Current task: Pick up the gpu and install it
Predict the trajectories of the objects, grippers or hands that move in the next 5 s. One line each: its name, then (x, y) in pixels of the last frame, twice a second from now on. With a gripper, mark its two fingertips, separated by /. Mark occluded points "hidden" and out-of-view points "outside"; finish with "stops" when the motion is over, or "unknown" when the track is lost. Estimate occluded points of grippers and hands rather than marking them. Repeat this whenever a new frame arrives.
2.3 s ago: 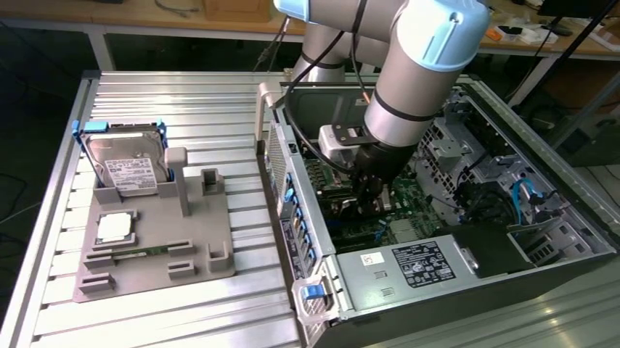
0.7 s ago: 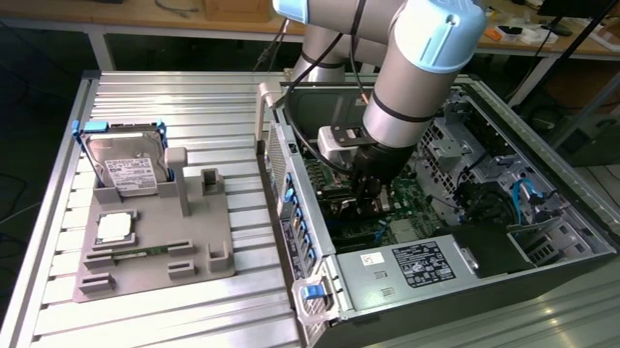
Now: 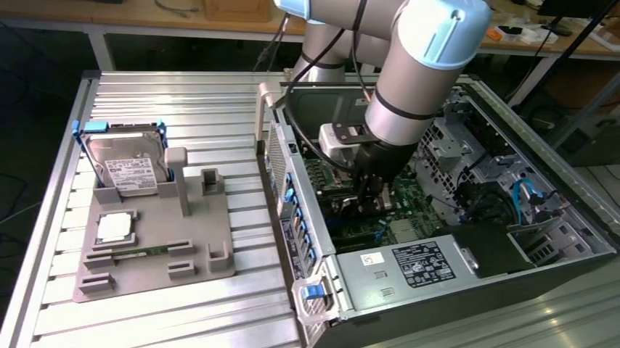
black graphics card: (358, 209) (361, 204) (363, 201) stops
gripper: (351, 204)/(355, 213) (354, 199)/(357, 208) (357, 198)/(361, 207) stops

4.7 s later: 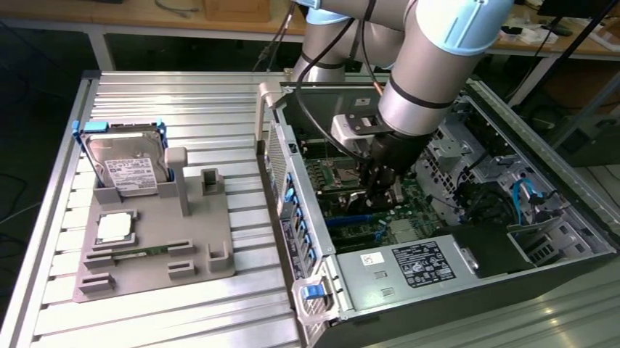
black graphics card: (367, 200) (365, 202) (362, 206) (360, 208) (360, 210) (359, 211) stops
gripper: (361, 198)/(365, 206) (359, 199)/(363, 208) (355, 202)/(359, 210) (351, 202)/(354, 211) (352, 202)/(356, 211) (351, 204)/(355, 213) (350, 206)/(354, 214) (350, 207)/(353, 216) stops

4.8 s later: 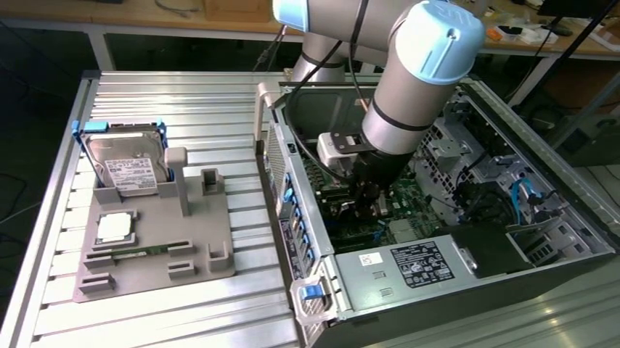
gripper: (347, 210)/(350, 219) (346, 210)/(350, 219) (346, 208)/(350, 220) (347, 206)/(352, 217) (350, 201)/(354, 212) (352, 196)/(356, 208) (354, 192)/(359, 204) (357, 190)/(360, 198) stops

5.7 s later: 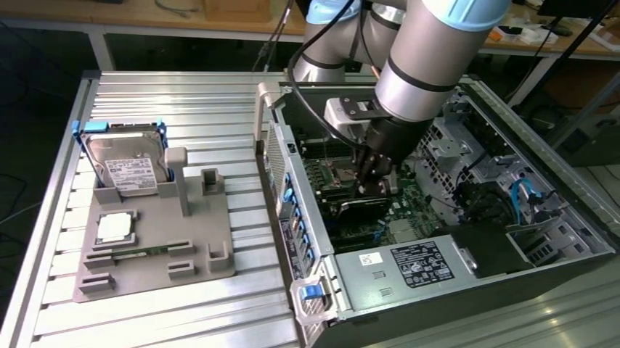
gripper: (358, 193)/(358, 193) (348, 194)/(348, 194) (337, 195)/(337, 196) (330, 198)/(330, 198) (328, 201)/(328, 202) (326, 205)/(326, 205) (326, 204)/(326, 205) (329, 198)/(329, 198) (329, 193)/(330, 193) (321, 193)/(321, 193) (321, 187)/(321, 187)

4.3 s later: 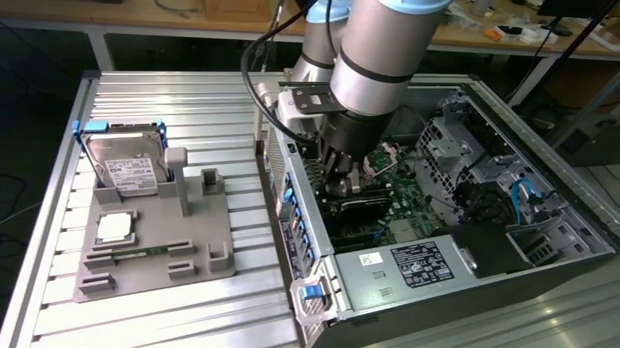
gripper: (324, 193)/(325, 193) (320, 191)/(320, 191) (320, 185)/(320, 186) (313, 186)/(313, 187) (310, 187)/(311, 188) (308, 189)/(308, 189) (307, 190)/(307, 190) (306, 190)/(307, 191) (306, 191)/(306, 191) (307, 188)/(307, 188) (308, 184)/(308, 184)

